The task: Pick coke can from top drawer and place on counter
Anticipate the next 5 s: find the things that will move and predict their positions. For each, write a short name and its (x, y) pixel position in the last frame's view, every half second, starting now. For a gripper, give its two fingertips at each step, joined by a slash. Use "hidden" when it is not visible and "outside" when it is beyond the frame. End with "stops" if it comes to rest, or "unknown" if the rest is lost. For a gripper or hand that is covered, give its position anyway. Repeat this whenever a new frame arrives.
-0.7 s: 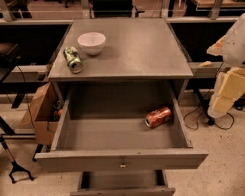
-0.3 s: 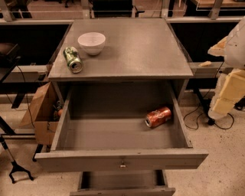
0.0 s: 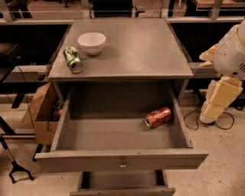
red coke can: (158, 117) (158, 117) (158, 117) (158, 117) (158, 117) (158, 117) (158, 117) (158, 116) (159, 110) (162, 99) (156, 78)
robot gripper with yellow fingers: (206, 121)/(201, 57) (180, 123)/(177, 67) (167, 126)/(162, 79) (161, 130)/(154, 89) (160, 132)/(154, 94) (158, 134)/(152, 97) (154, 133)/(149, 103) (153, 127)/(150, 106) (154, 120)/(151, 101) (156, 111)/(151, 90) (149, 91)/(145, 66)

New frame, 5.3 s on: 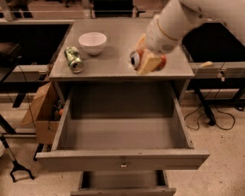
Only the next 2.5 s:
red coke can: (148, 60) (125, 47) (120, 48) (123, 50) (127, 51) (119, 57)
robot gripper with yellow fingers: (141, 73)/(138, 47) (117, 59)/(115, 36) (111, 58)/(112, 38) (114, 59)/(115, 40) (117, 59)/(118, 41) (116, 64)/(119, 39)

